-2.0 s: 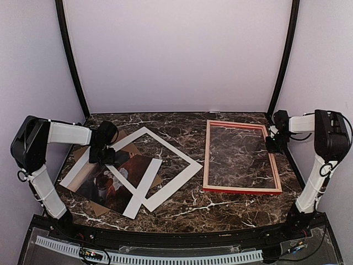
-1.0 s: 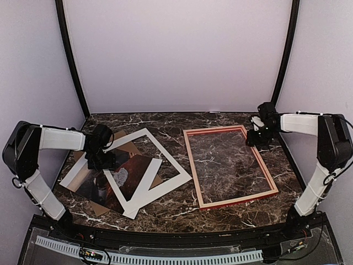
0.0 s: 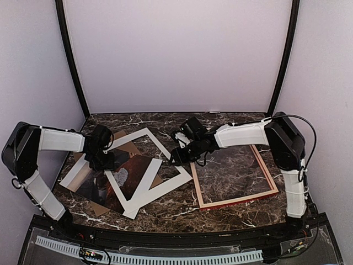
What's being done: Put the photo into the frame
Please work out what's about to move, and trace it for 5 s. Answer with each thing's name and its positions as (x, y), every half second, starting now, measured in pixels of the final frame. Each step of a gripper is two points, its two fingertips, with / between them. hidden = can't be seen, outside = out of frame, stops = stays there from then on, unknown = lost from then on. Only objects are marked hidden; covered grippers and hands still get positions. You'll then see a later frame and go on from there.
white mat border: (140, 166) (141, 165) (143, 163) (144, 162) (144, 160) (146, 160) (148, 161) (150, 166) (151, 173) stops
robot's left gripper: (103, 167)/(113, 167) (100, 171)/(115, 170) (110, 171)/(123, 166) (116, 170)/(126, 164) (120, 169)/(125, 167) (119, 168)/(123, 167) stops
robot's right gripper: (170, 163)/(180, 161) (175, 163)/(185, 161) (173, 165)/(180, 163) (172, 166)/(178, 165) (170, 168)/(175, 167) (169, 169)/(176, 168) (170, 167)/(180, 165) (170, 156)/(181, 152) (175, 159)/(184, 157) (179, 160)/(187, 159) (178, 165)/(188, 164)

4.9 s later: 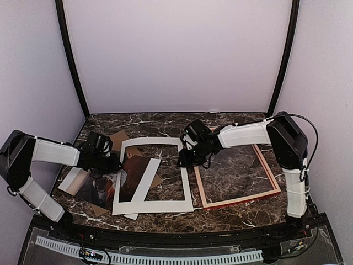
robot's left gripper: (119, 168)/(122, 166) (117, 170)/(120, 168) (117, 167)/(119, 165) (110, 165)/(118, 160) (110, 174)/(122, 170) (120, 175)/(130, 168) (121, 174)/(129, 170) (119, 173)/(124, 173) (118, 171)/(120, 171) stops
robot's right gripper: (178, 165)/(188, 164) (178, 165)/(188, 165) (177, 166)/(187, 166) (178, 165)/(189, 165) (178, 168)/(186, 168) (175, 168)/(182, 168) (170, 172)/(176, 172) (169, 172)/(174, 173) (169, 171)/(176, 172) (178, 168)/(187, 169) (178, 164)/(187, 166)

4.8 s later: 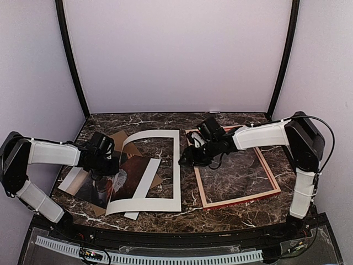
white mat border: (147, 169) (146, 168) (172, 162) (199, 156) (213, 156) (223, 158) (230, 159) (228, 160) stops
robot's left gripper: (118, 171)/(119, 170) (118, 170)/(119, 170) (117, 170)/(120, 170) (117, 158)/(130, 156) (121, 155)/(134, 153) (120, 156)/(134, 154) (121, 156)/(135, 154) stops
robot's right gripper: (180, 163)/(189, 165) (175, 163)/(182, 165) (177, 160)/(177, 161) (224, 142)/(224, 142) (252, 144)/(252, 144) (260, 147)/(261, 147) (256, 148)/(257, 148) (254, 149)/(254, 149) (253, 151)/(256, 150) (253, 152)/(259, 150) (253, 153)/(265, 150)

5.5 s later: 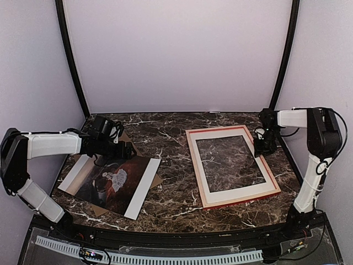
photo print with white back: (111, 176) (111, 176) (111, 176) (111, 176) (111, 176) (110, 176) (171, 116) (223, 121) (205, 152) (191, 159) (188, 158)
robot's left gripper: (121, 155)/(136, 154) (106, 157)/(124, 155) (91, 170)/(109, 163) (94, 173)/(110, 165) (97, 173)/(113, 165) (98, 171)/(114, 163) (102, 156)/(118, 148) (114, 148)/(130, 141) (132, 146)/(142, 135) (146, 152)/(154, 140) (159, 154)/(161, 151)
robot's right gripper: (256, 156)/(263, 156) (249, 151)/(259, 152) (185, 139)/(196, 137) (160, 157)/(169, 157) (155, 162)/(160, 163) (156, 162)/(156, 162) (201, 105)/(201, 105) (228, 102)/(229, 102) (174, 155)/(174, 155) (165, 167)/(165, 167) (163, 169)/(163, 169)

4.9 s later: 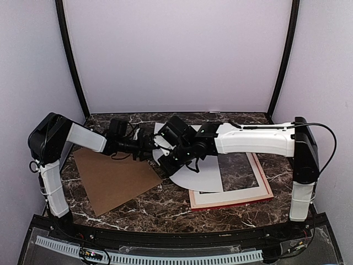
red-edged wooden picture frame: (222, 164) (222, 164) (222, 164) (222, 164) (220, 164) (208, 164) (203, 165) (200, 165) stops
white mat border: (222, 165) (222, 165) (222, 165) (222, 165) (220, 165) (208, 165) (203, 165) (200, 166) stops
photo print with white back: (189, 160) (188, 155) (187, 155) (186, 154) (186, 155) (185, 153) (192, 147) (198, 145) (200, 154) (203, 163) (202, 165)
robot's left gripper: (156, 154)/(161, 147) (162, 151)/(162, 151) (162, 151)/(162, 151) (161, 150)/(161, 149) (161, 150)/(161, 150) (159, 148)/(160, 148) (168, 141)/(168, 141) (191, 121)/(191, 121) (185, 158)/(185, 158) (178, 164)/(178, 164) (175, 165)/(176, 164)
robot's right gripper: (162, 168)/(162, 168) (164, 179)/(175, 171) (227, 147)/(242, 148) (255, 155)/(265, 158) (253, 161)/(259, 163) (239, 165)/(244, 166) (234, 157)/(244, 160) (255, 142)/(265, 146) (255, 145)/(265, 150) (253, 148)/(264, 152) (252, 151)/(263, 155)

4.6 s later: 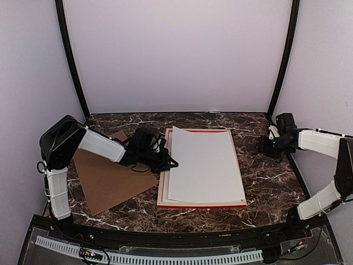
red-edged wooden picture frame: (200, 165) (200, 165) (200, 165) (200, 165) (200, 165) (200, 165) (200, 165) (201, 165) (211, 162) stops
photo print with white back: (203, 165) (202, 165) (202, 164) (201, 165) (201, 165) (200, 165) (200, 165) (201, 165) (211, 162) stops
brown backing board: (112, 168) (112, 168) (112, 168) (112, 168) (112, 168) (112, 168) (112, 168) (112, 168) (112, 168) (115, 167) (122, 165)
robot's left gripper: (177, 165)/(177, 165) (175, 165)/(175, 165) (175, 163)/(175, 163) (173, 163)/(176, 161) (165, 162)/(176, 159) (113, 144)/(131, 139) (85, 162)/(100, 151) (76, 167)/(90, 155) (76, 176)/(89, 164) (82, 172)/(92, 160) (89, 167)/(95, 157)
robot's right gripper: (253, 149)/(263, 153) (252, 152)/(263, 156) (252, 153)/(262, 157) (251, 153)/(262, 157) (245, 154)/(255, 157) (199, 148)/(210, 149) (139, 159)/(150, 157) (143, 166)/(154, 164) (153, 161)/(165, 160) (140, 167)/(151, 165) (148, 164)/(159, 163)

